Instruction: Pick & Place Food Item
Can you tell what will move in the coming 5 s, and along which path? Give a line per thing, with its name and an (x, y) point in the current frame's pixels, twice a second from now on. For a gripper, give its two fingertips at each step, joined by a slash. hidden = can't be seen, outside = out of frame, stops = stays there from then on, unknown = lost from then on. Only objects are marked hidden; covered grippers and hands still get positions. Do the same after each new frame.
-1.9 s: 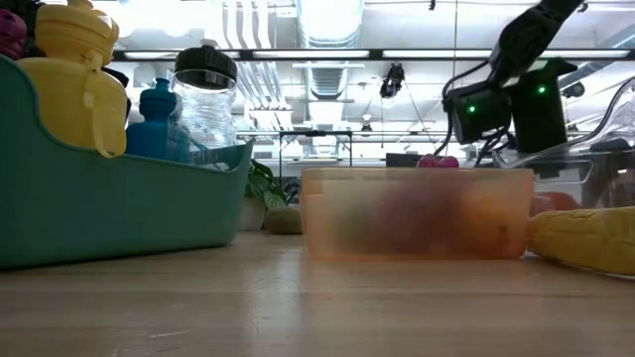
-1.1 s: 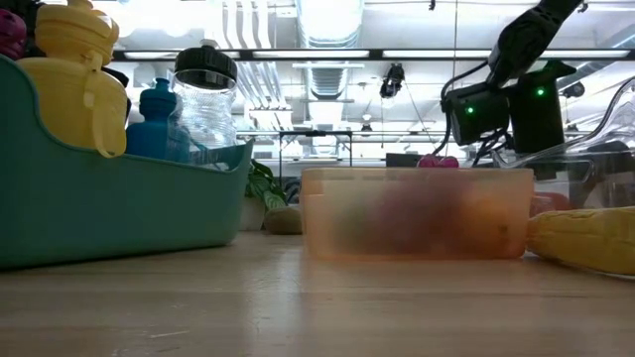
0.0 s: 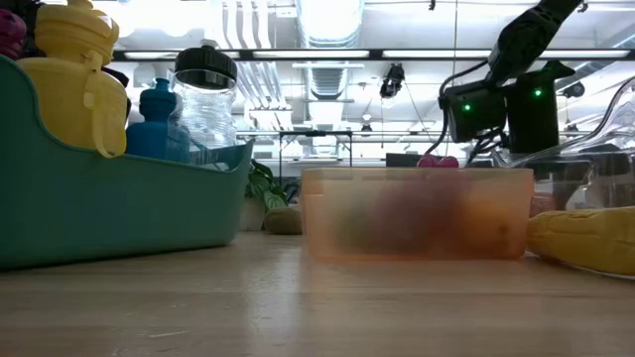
red-orange round fruit: (539, 213) (540, 213) (540, 213) (540, 213) (538, 213) (537, 213) (537, 213) (532, 213) (530, 213) (526, 213) (525, 213)
robot's right gripper: (530, 223)/(554, 222) (508, 220)/(561, 219) (519, 204)/(577, 204) (510, 209)/(562, 207) (507, 218)/(559, 219) (512, 228)/(566, 229) (512, 229)/(564, 230) (515, 228)/(550, 230) (511, 228)/(552, 229) (506, 224)/(545, 225) (508, 224)/(544, 225)

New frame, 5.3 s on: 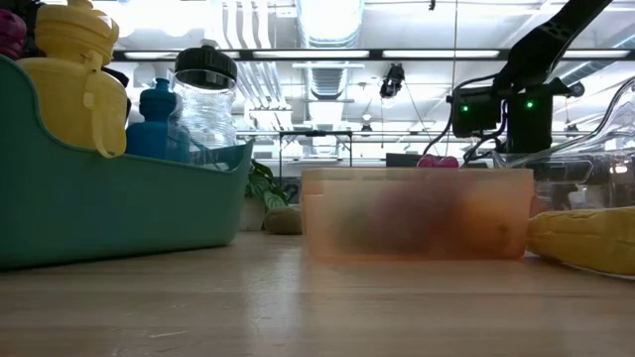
red-orange round fruit: (525, 213) (525, 213) (523, 212) (512, 196) (481, 146) (436, 100) (402, 84) (378, 110) (373, 155) (375, 169) (375, 169)
robot's right gripper: (510, 224)/(542, 225) (510, 224)/(543, 225) (510, 224)/(543, 225) (498, 206)/(530, 205) (460, 149)/(486, 152) (417, 99)/(439, 107) (382, 82)/(402, 97) (360, 113)/(381, 130) (355, 158)/(380, 173) (355, 169)/(381, 182) (355, 169)/(381, 182)

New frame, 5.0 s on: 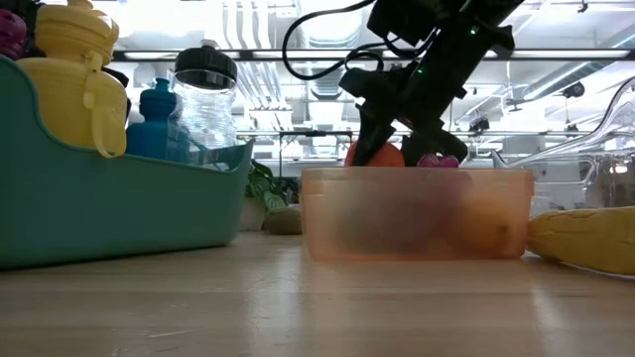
red-orange round fruit: (375, 169) (379, 187) (382, 206) stops
robot's right gripper: (355, 169)/(381, 182) (350, 166)/(385, 184) (346, 154)/(382, 175) (352, 111)/(383, 132) (353, 98)/(380, 116) (320, 105)/(339, 123) (279, 143)/(299, 155) (267, 179)/(285, 186) (271, 189)/(288, 194) (266, 181)/(285, 190) (265, 198)/(286, 204)

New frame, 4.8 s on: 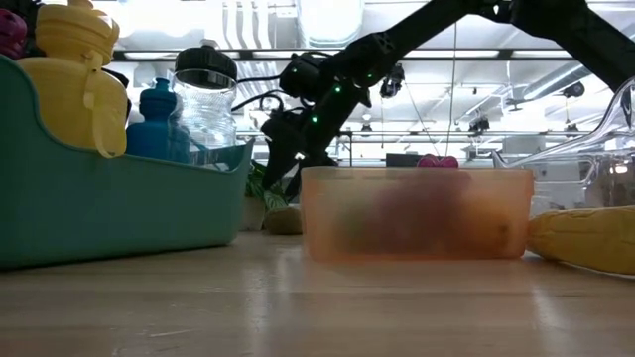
brown kiwi: (285, 220) (283, 220) (277, 220) (277, 220) (286, 214) (301, 210) (319, 178) (337, 126) (343, 141) (346, 171) (349, 202)
robot's right gripper: (264, 185)/(285, 192) (267, 202)/(286, 207) (272, 207)/(284, 211) (274, 208)/(285, 211) (291, 209)/(303, 213) (307, 206)/(319, 209) (307, 145)/(318, 152) (339, 99)/(349, 111) (353, 122)/(365, 139) (357, 148)/(369, 164) (352, 142)/(372, 167)

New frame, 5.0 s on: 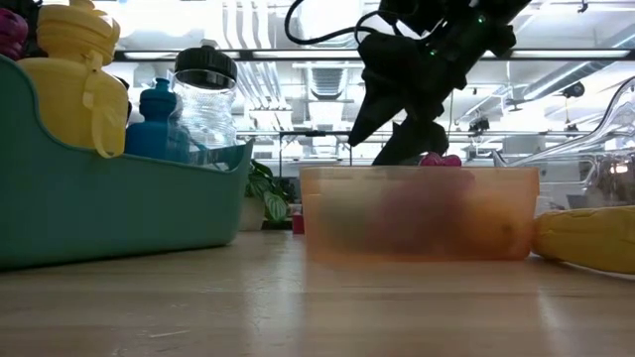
robot's right gripper: (352, 142)/(372, 167) (345, 121)/(365, 149) (369, 56)/(392, 85) outside/(425, 30) outside outside outside outside (563, 59)/outside (582, 168)/outside (590, 243)/outside

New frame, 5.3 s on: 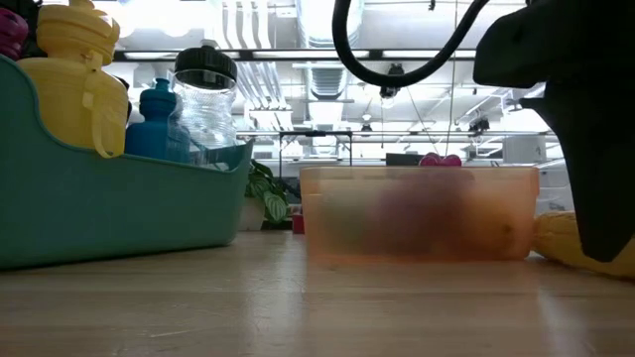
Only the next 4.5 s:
yellow plush banana: (611, 244) (614, 244) (613, 244) (613, 245) (612, 245) (613, 244) (614, 238) (602, 190) (568, 91) (541, 12)
robot's right gripper: (594, 249)/outside (611, 274)/outside (611, 282)/outside (600, 286)/outside (607, 288)/outside (621, 284)/outside (619, 283)/outside outside (609, 111)/(633, 122) (428, 7)/(443, 22)

